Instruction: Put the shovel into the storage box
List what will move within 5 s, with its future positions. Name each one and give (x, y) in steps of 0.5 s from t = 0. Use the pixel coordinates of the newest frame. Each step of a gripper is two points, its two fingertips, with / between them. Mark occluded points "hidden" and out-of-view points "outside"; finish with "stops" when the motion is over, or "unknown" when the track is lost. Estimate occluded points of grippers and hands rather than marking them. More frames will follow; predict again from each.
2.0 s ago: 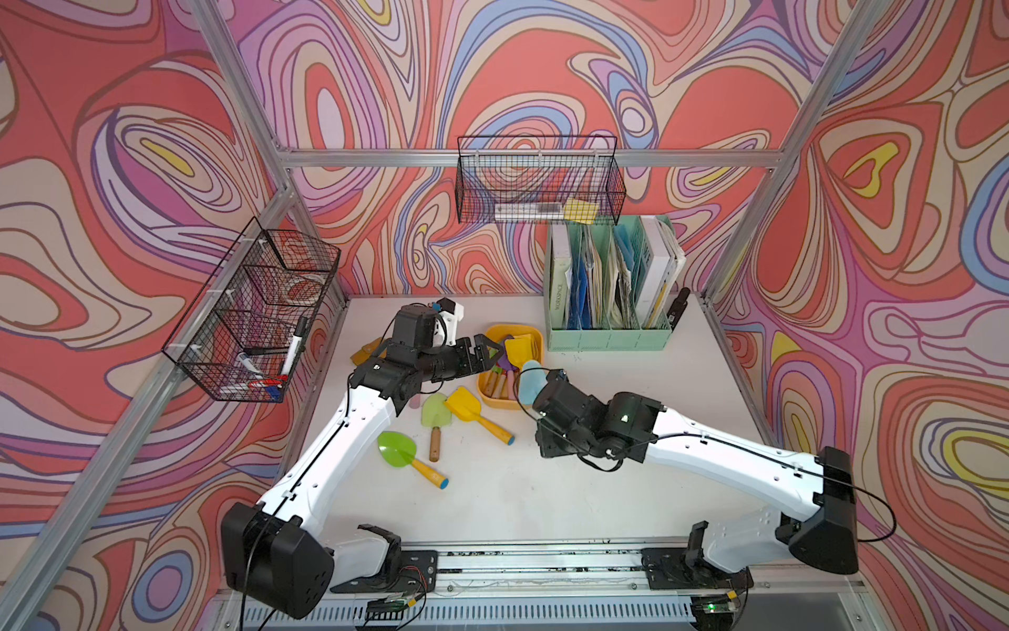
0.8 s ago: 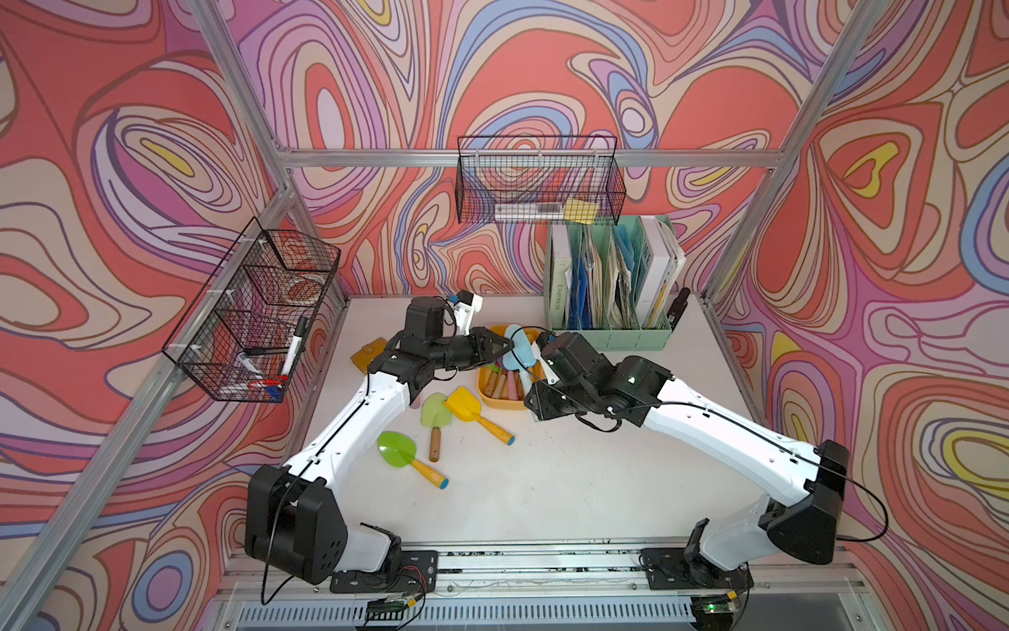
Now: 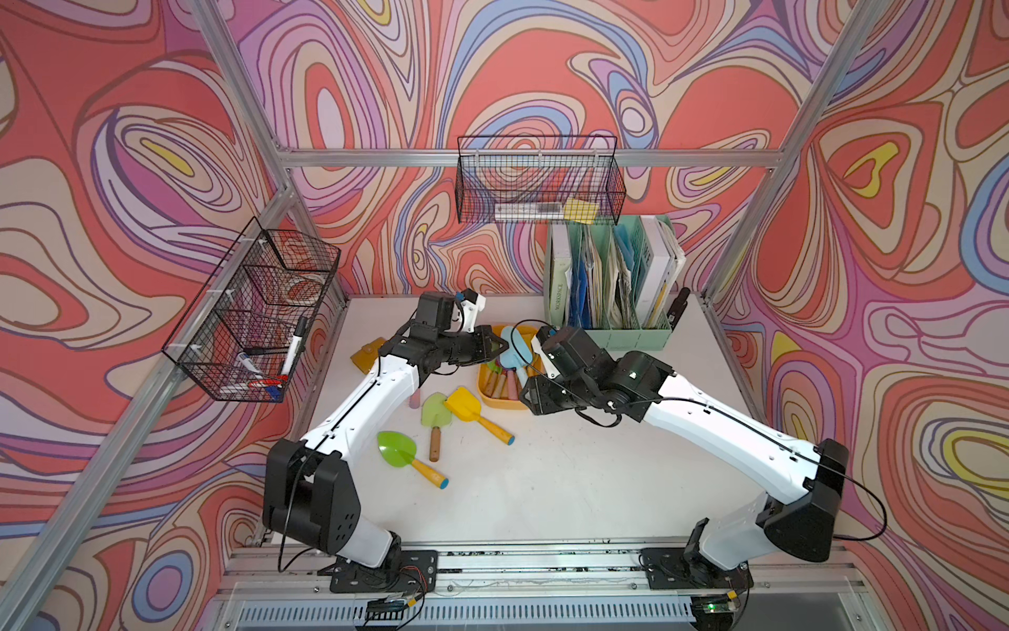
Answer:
robot's left gripper: (506, 347)/(507, 346) (508, 320)/(510, 320) (499, 329)/(500, 329) (499, 338)/(500, 338) (500, 345)/(502, 345) (501, 346)/(505, 346) (498, 347)/(509, 348) (493, 328)/(514, 329) (445, 328)/(478, 327) (400, 401)/(432, 395) (404, 401)/(432, 393)
robot's right gripper: (522, 397)/(541, 394) (538, 399)/(557, 396) (545, 404)/(565, 402) (547, 402)/(567, 401) (547, 402)/(566, 401) (548, 404)/(567, 403) (548, 405)/(568, 405) (548, 410)/(567, 408) (543, 411)/(561, 408) (538, 415)/(555, 411) (537, 417)/(554, 414)

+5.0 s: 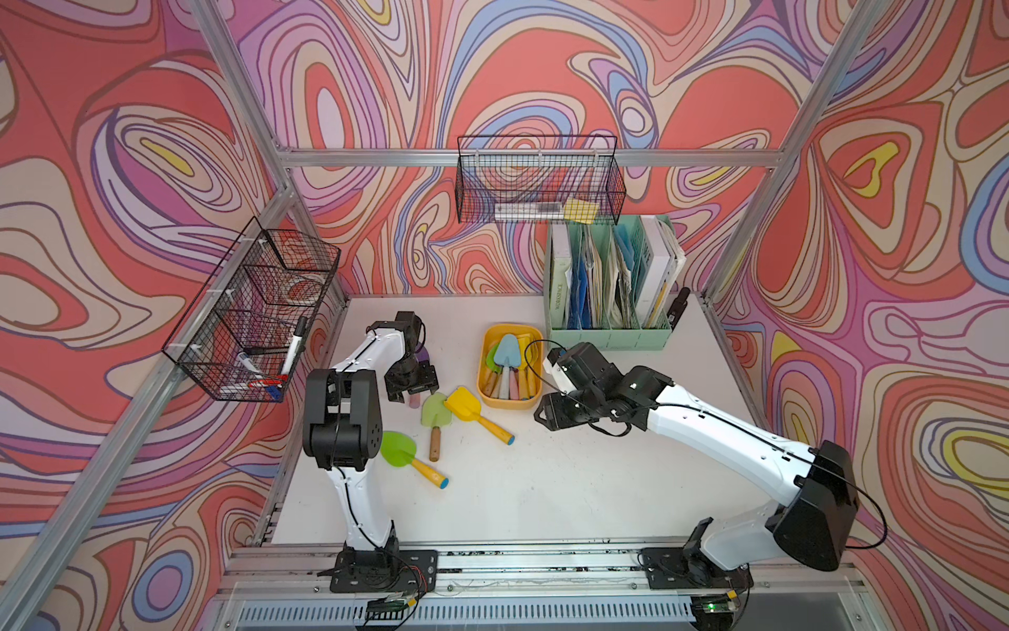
purple shovel with pink handle: (416, 377) (416, 377) (416, 376) (423, 365) (446, 347) (476, 346) (488, 351) (494, 353) stops
robot's left gripper: (404, 401)/(432, 393) (406, 397)/(427, 391) (411, 396)/(423, 392) (413, 394)/(422, 391) (442, 368)/(452, 366) (470, 377)/(480, 375) (483, 382)/(492, 380) (487, 383)/(496, 382) (486, 382)/(506, 378) (481, 373)/(512, 368) (479, 370)/(510, 366)
robot's right gripper: (537, 417)/(554, 414) (535, 418)/(552, 415) (538, 419)/(555, 417) (546, 418)/(563, 416) (533, 390)/(549, 389) (506, 348)/(519, 349) (498, 346)/(509, 347) (499, 340)/(506, 342) (500, 337)/(502, 337) (508, 339)/(509, 339) (507, 344)/(508, 345)

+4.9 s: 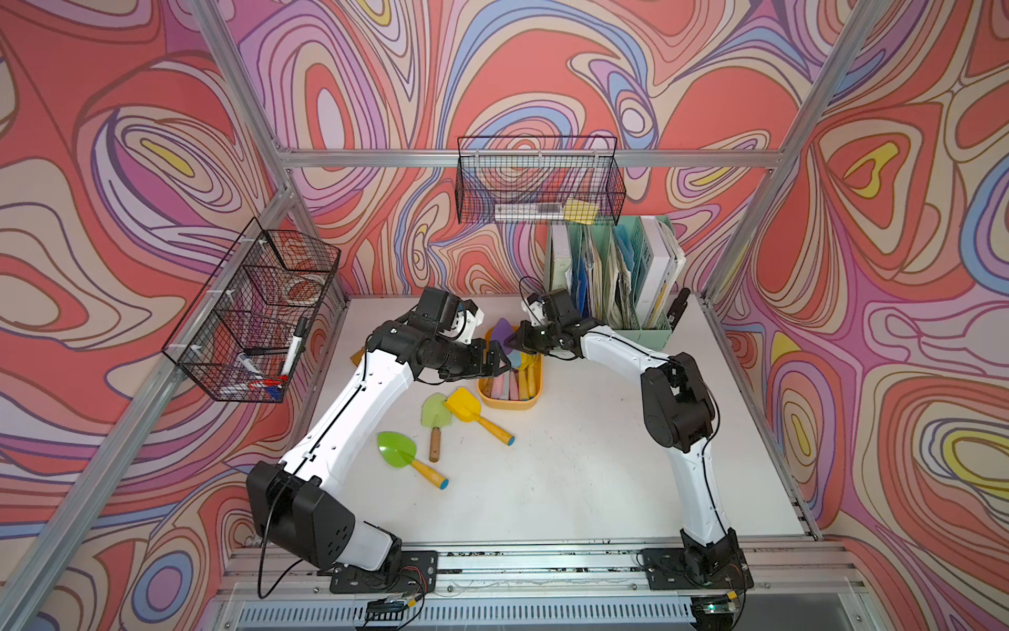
robot's left gripper: (480, 371)/(510, 366) (479, 372)/(509, 367) (479, 372)/(509, 368) (479, 372)/(509, 368) (478, 372)/(509, 368) (477, 369)/(508, 365) (456, 366)/(488, 356) (441, 368)/(472, 353) (432, 365)/(462, 350) stops
robot's right gripper: (506, 342)/(507, 343) (507, 343)/(508, 344) (507, 347)/(508, 347) (503, 345)/(510, 348) (504, 347)/(515, 351) (509, 338)/(520, 342) (505, 385)/(519, 379) (505, 431)/(520, 419) (500, 439)/(515, 426) (498, 441)/(508, 432) (496, 443)/(504, 436)

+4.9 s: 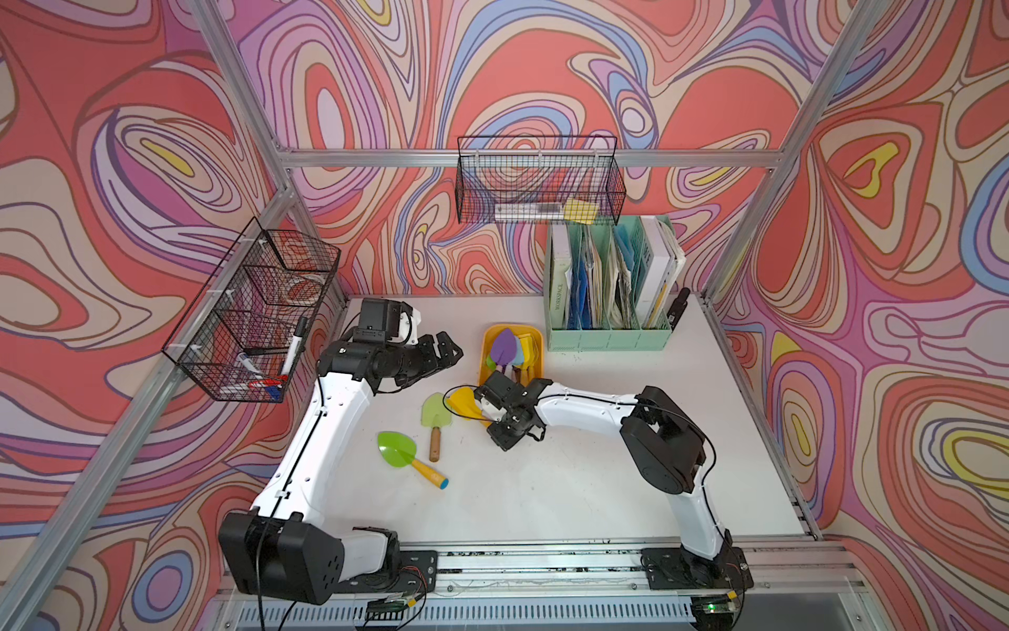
yellow shovel with blue tip: (479, 415) (476, 399) (472, 383) (467, 376) (465, 374) (468, 372) (479, 364) (501, 349) (517, 350) stops
robot's left gripper: (430, 369)/(461, 353) (418, 374)/(450, 357) (421, 381)/(448, 366) (433, 369)/(451, 357) (443, 359)/(447, 356) (447, 360)/(449, 358) (461, 346)/(463, 345) (495, 323)/(498, 322) (512, 328)/(514, 328) (513, 325)/(515, 325) (516, 334)/(519, 334)
robot's right gripper: (497, 442)/(505, 435) (489, 437)/(497, 430) (483, 414)/(492, 408) (477, 410)/(486, 406) (474, 410)/(484, 406) (476, 409)/(486, 405) (484, 392)/(500, 386) (524, 377)/(540, 375) (534, 376)/(550, 374) stops

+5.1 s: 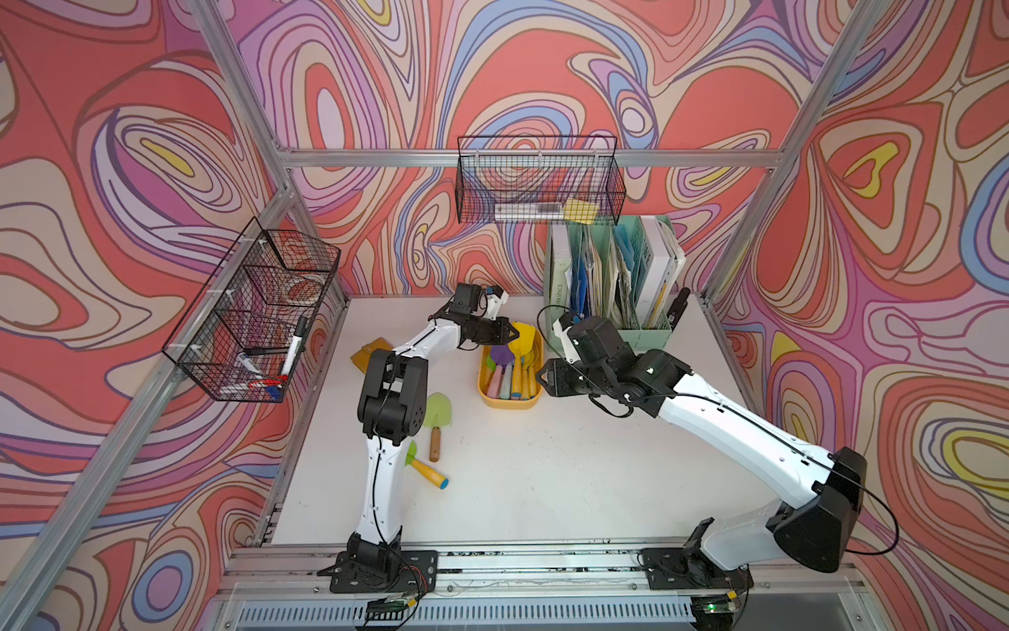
pale green shovel with wooden handle: (435, 424) (435, 424) (435, 424) (435, 424) (435, 424) (435, 424) (435, 424) (436, 424) (436, 423) (441, 420) (462, 404)
robot's left gripper: (517, 335)/(520, 335) (520, 343)/(522, 343) (515, 346)/(523, 346) (509, 347)/(525, 346) (490, 329)/(516, 329) (444, 392)/(476, 388) (422, 458)/(456, 451) (418, 454)/(448, 447) (429, 451)/(445, 447) (437, 441)/(448, 438) (456, 415)/(467, 413)
robot's right gripper: (538, 377)/(554, 375) (538, 380)/(553, 379) (538, 380)/(553, 379) (539, 382)/(554, 381) (541, 385)/(557, 384) (542, 387)/(557, 385) (541, 388)/(556, 386) (544, 391)/(558, 389) (544, 391)/(558, 389) (540, 390)/(554, 389) (510, 384)/(523, 385)

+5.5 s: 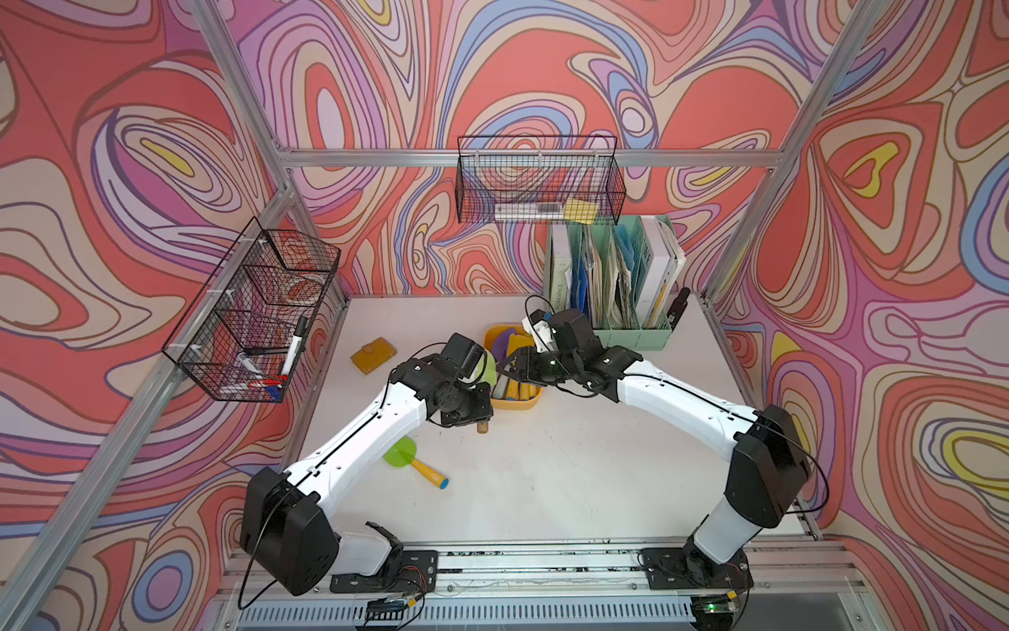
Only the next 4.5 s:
pale green shovel with wooden handle: (482, 388) (493, 386) (497, 383) (503, 375) (510, 366) (517, 363) stops
robot's left gripper: (481, 416)/(492, 413) (493, 414)/(504, 412) (497, 411)/(508, 408) (488, 411)/(520, 404) (485, 405)/(518, 399) (485, 404)/(517, 399) (484, 403)/(517, 399) (484, 403)/(517, 399) (483, 405)/(516, 400) (474, 416)/(508, 408)
robot's right gripper: (498, 368)/(510, 372) (494, 368)/(505, 371) (500, 368)/(502, 369) (506, 363)/(507, 363) (516, 358)/(517, 358) (527, 351)/(528, 352) (526, 354)/(527, 355) (524, 355)/(530, 357) (524, 352)/(535, 356) (532, 350)/(543, 354)

